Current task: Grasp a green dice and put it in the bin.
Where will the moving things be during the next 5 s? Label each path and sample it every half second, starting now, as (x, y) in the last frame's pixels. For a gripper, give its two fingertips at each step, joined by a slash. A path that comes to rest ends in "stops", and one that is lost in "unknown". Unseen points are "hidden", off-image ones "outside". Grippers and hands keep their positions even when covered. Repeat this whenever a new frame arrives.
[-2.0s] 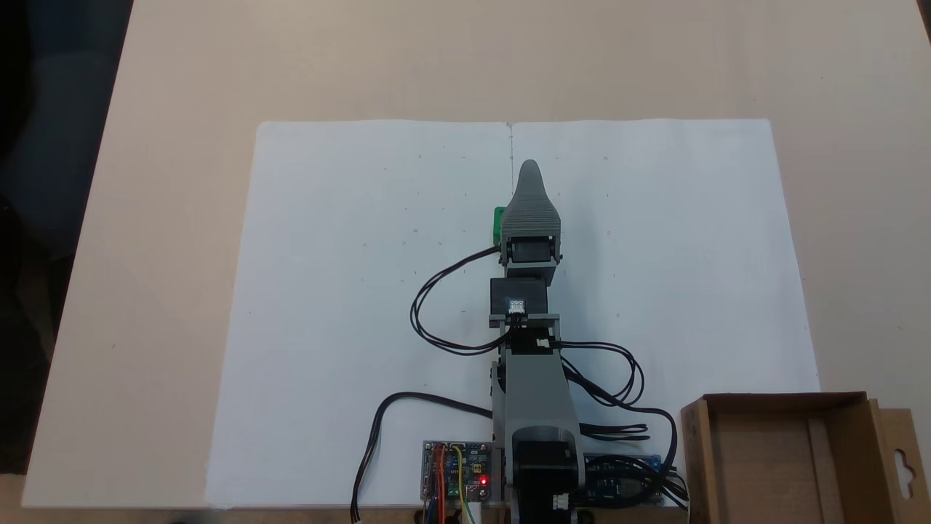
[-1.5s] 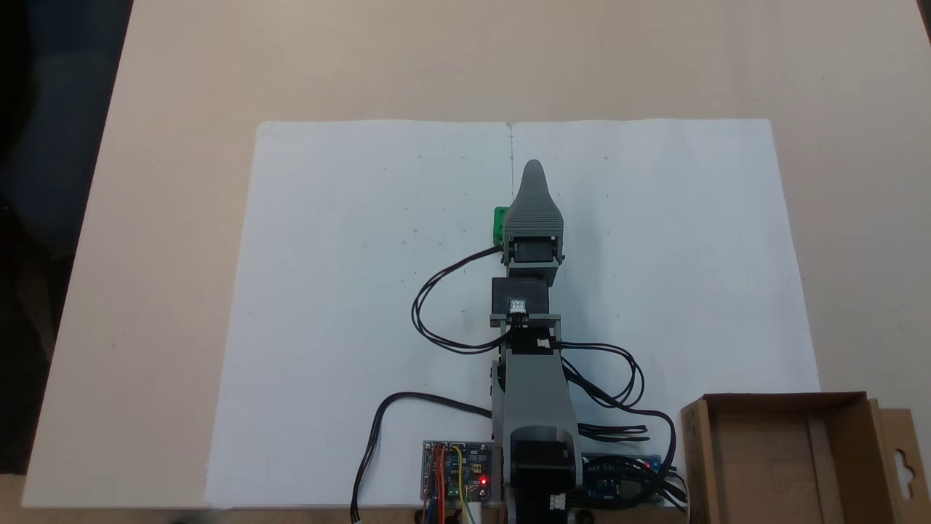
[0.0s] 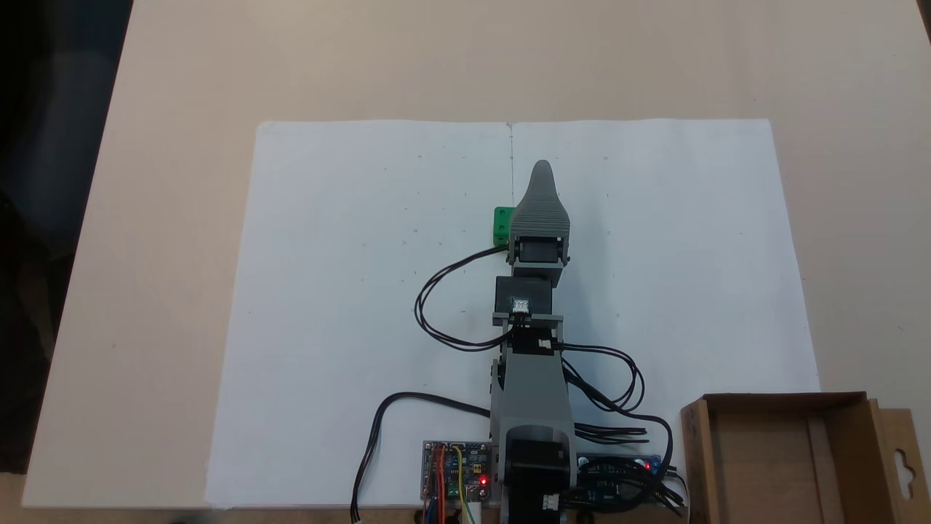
gripper: (546, 170)/(534, 194) (553, 142)/(543, 158) (563, 76)/(550, 114) (543, 135)/(533, 187) (530, 192)/(520, 239) (519, 198)/(506, 245) (509, 200)/(497, 245) (508, 197)/(499, 241) (506, 190)/(501, 234) (508, 197)/(502, 239) (507, 199)/(502, 240)

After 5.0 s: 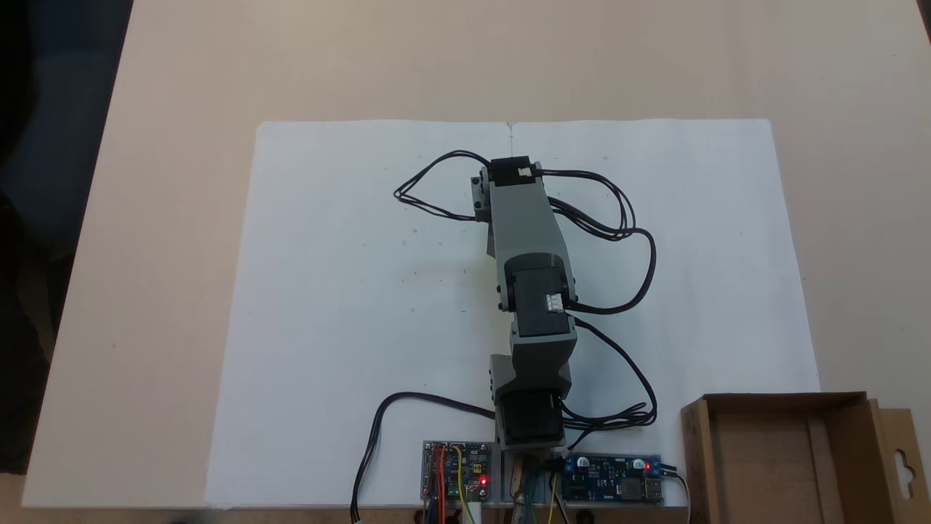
green dice: hidden hidden hidden hidden hidden hidden hidden hidden (796, 475) (792, 468) (785, 456)
gripper: (507, 199)/(502, 240) (510, 200)/(504, 240) (510, 207)/(505, 241) (513, 209)/(507, 241) (514, 219)/(509, 241) (655, 154)/(637, 175) (872, 310)/(836, 315) (866, 426)/(828, 423) (847, 474)/(811, 465) (894, 466)/(823, 454) outside/(873, 273)

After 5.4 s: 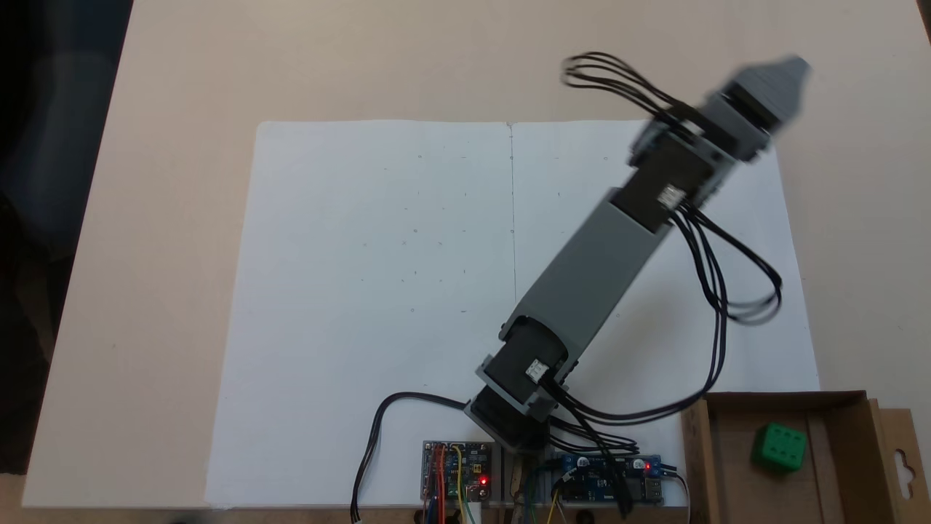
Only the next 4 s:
gripper: (787, 51)/(734, 102) (574, 138)/(555, 187) (548, 168)/(533, 213) (544, 195)/(529, 235) (547, 187)/(532, 220) (547, 173)/(532, 198) (551, 168)/(535, 187) stops

